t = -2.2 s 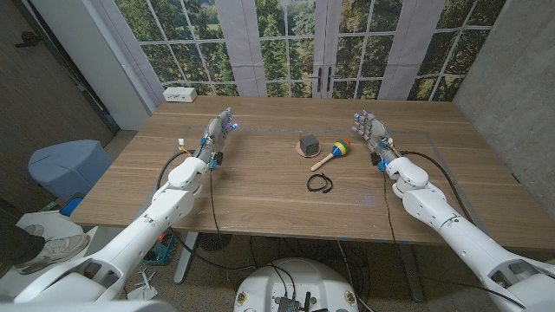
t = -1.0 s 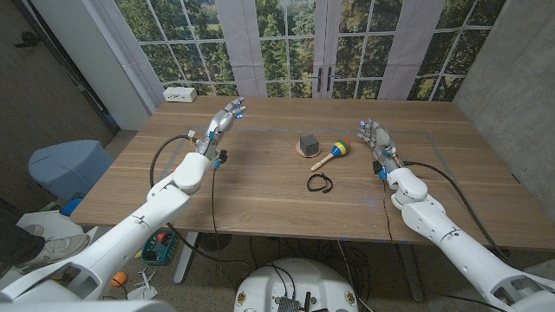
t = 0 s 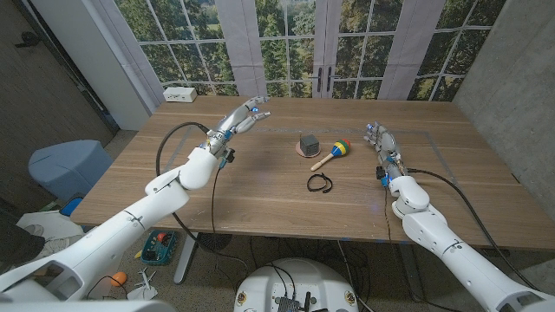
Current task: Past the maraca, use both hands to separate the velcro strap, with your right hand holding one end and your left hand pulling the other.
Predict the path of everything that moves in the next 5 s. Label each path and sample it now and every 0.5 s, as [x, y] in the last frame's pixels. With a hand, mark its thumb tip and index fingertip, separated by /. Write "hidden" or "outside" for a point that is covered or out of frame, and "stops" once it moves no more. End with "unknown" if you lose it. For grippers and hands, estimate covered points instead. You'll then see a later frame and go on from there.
left robot hand: [270, 114]/[270, 98] [280, 119]/[281, 103] [288, 126]/[290, 107] [294, 133]/[298, 113] [298, 140]/[305, 120] [302, 148]/[312, 129] [303, 157]/[314, 136] [302, 163]/[311, 141] [304, 166]/[313, 146] [305, 170]/[314, 152] [307, 174]/[314, 157]
right robot hand: [365, 138]/[369, 126] [368, 140]/[371, 127] [370, 141]/[375, 129] [374, 143]/[378, 132] [377, 146]/[382, 135] [380, 150]/[385, 138] [383, 154]/[388, 141] [385, 156]/[391, 144] [387, 158]/[392, 146] [388, 160]/[394, 149] [389, 161]/[395, 150]

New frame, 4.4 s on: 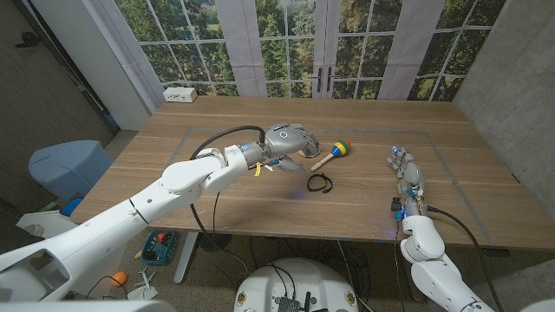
left robot hand: [305, 169]/[314, 151] [306, 173]/[314, 156] [308, 177]/[315, 161] [309, 181]/[315, 166] [309, 184]/[314, 171] [310, 186]/[314, 176] [310, 189]/[313, 180] [310, 191]/[314, 184] stops
right robot hand: [388, 159]/[394, 148] [388, 161]/[395, 150] [389, 162]/[395, 152] [390, 164]/[396, 153] [391, 164]/[397, 153] [391, 164]/[398, 153] [392, 165]/[398, 153] [393, 165]/[400, 154] stops

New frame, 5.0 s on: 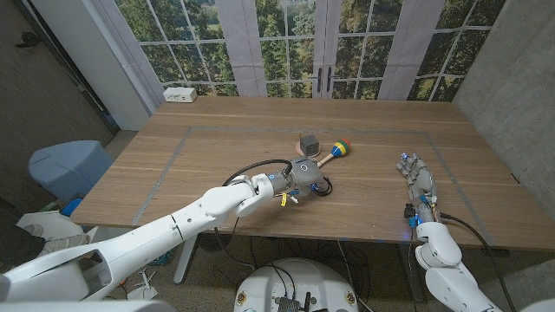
black velcro strap: [321, 185] [323, 174] [326, 163] [331, 153] [335, 147] [337, 142] [340, 138] [345, 135] [351, 136] [356, 137] [359, 139]
left robot hand: [311, 191]/[316, 186] [313, 178]/[318, 174] [315, 165]/[320, 162] [319, 157]/[326, 153] [324, 151]/[330, 147] [326, 147]/[332, 144] [328, 143]/[334, 141] [334, 141]/[340, 139] [339, 142]/[345, 139] [344, 144]/[349, 140] [348, 146]/[353, 141]
right robot hand: [397, 166]/[403, 155] [397, 165]/[403, 154] [396, 164]/[403, 152] [397, 162]/[403, 149] [396, 159]/[401, 146] [392, 154]/[396, 142] [387, 146]/[390, 139] [381, 144]/[384, 137] [376, 143]/[381, 135] [372, 142]/[378, 133] [369, 141]/[375, 132]

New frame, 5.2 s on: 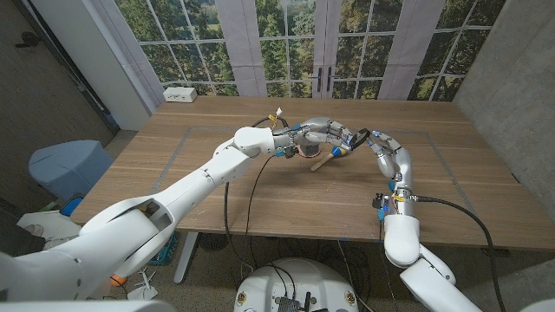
black velcro strap: [360, 140] [361, 140] [362, 141] [364, 141] [365, 141] [371, 143] [372, 147] [373, 152] [373, 156] [366, 155] [357, 154]
left robot hand: [349, 146]/[354, 141] [349, 147]/[356, 142] [350, 148]/[356, 143] [352, 150]/[357, 144] [353, 150]/[357, 144] [353, 151]/[358, 147] [352, 152]/[357, 148] [351, 153]/[356, 149] [350, 153]/[355, 150] [344, 151]/[349, 149] [337, 150]/[342, 148]
right robot hand: [368, 140]/[373, 133] [367, 140]/[369, 134] [369, 140]/[369, 135] [372, 140]/[371, 134] [374, 141]/[374, 134] [381, 141]/[380, 135] [386, 143]/[385, 137] [391, 145]/[389, 139] [395, 147]/[393, 141] [391, 150]/[392, 139] [387, 150]/[388, 137]

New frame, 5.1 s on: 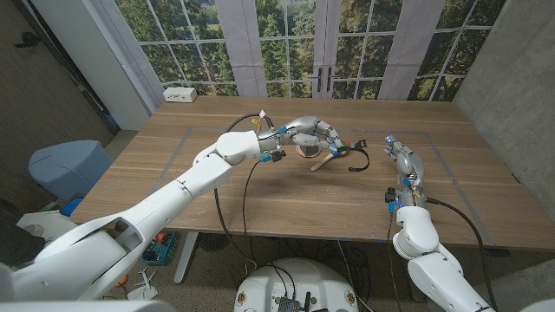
black velcro strap: [355, 153] [344, 155] [331, 159] [316, 157] [302, 154] [290, 153] [280, 159] [275, 165] stops
left robot hand: [336, 150]/[341, 147] [327, 151]/[332, 149] [317, 154]/[323, 151] [304, 153]/[310, 150] [290, 151]/[295, 148] [278, 151]/[284, 147] [272, 152]/[277, 146] [278, 152]/[273, 135] [281, 143]/[272, 127] [278, 130]/[274, 116] [270, 119]/[270, 106]
right robot hand: [386, 150]/[388, 137] [382, 149]/[386, 137] [381, 148]/[384, 135] [377, 146]/[380, 134] [373, 145]/[376, 133] [369, 143]/[371, 131] [366, 142]/[368, 130] [364, 141]/[366, 129] [362, 141]/[364, 129] [358, 141]/[361, 129] [356, 142]/[358, 130]

